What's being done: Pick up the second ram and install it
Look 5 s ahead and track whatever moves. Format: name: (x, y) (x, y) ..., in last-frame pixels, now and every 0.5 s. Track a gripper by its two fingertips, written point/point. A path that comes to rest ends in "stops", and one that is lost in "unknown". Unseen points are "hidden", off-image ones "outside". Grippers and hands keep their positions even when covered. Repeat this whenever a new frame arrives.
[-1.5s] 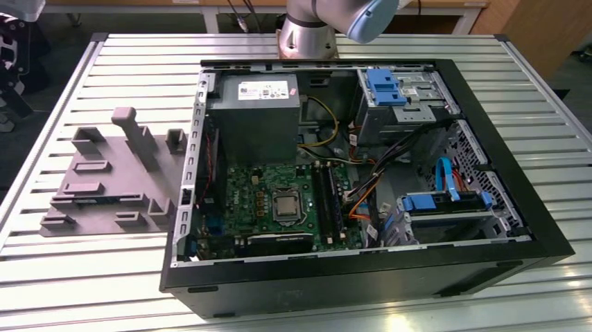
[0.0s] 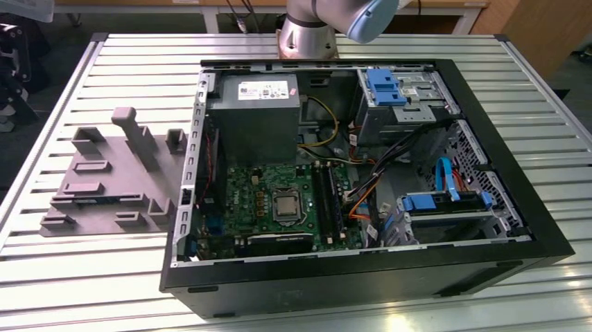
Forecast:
gripper: (33, 127)/(33, 128) (35, 130)/(35, 131) (38, 133)/(37, 133) (39, 132)/(37, 136) (42, 126)/(34, 142) (43, 127)/(35, 143) stops

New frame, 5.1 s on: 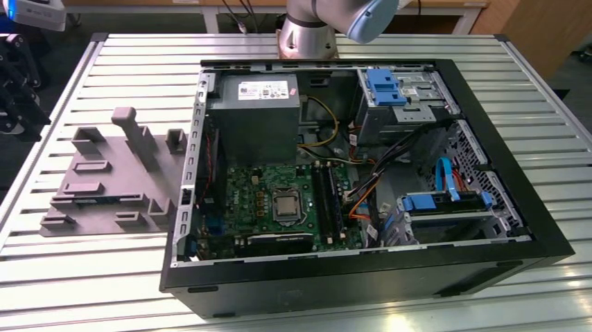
gripper: (46, 130)/(38, 145) (46, 130)/(38, 146) (49, 132)/(41, 147) (54, 136)/(46, 151) (58, 140)/(51, 155) (58, 140)/(51, 155) (58, 140)/(51, 155) (58, 140)/(51, 155) (58, 140)/(51, 155) (59, 141)/(52, 156) (62, 143)/(55, 158)

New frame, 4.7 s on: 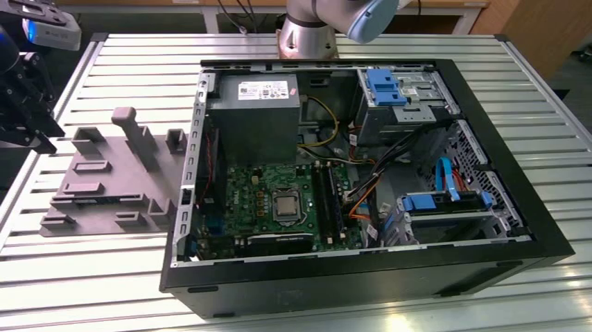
gripper: (60, 141)/(53, 157) (63, 144)/(56, 159) (65, 147)/(59, 162) (69, 151)/(62, 166) (72, 156)/(65, 171) (75, 161)/(69, 176) (79, 165)/(73, 180) (79, 166)/(73, 181) (80, 164)/(72, 183) stops

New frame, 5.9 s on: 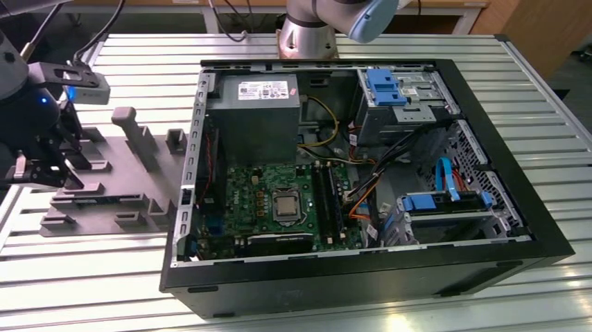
gripper: (87, 172)/(80, 191) (89, 174)/(83, 193) (90, 175)/(83, 194) (90, 175)/(84, 194) (90, 176)/(84, 194) (92, 178)/(86, 197) (94, 184)/(88, 202) (95, 189)/(89, 207) (97, 192)/(91, 210) (99, 194)/(93, 212) (98, 197)/(94, 210)

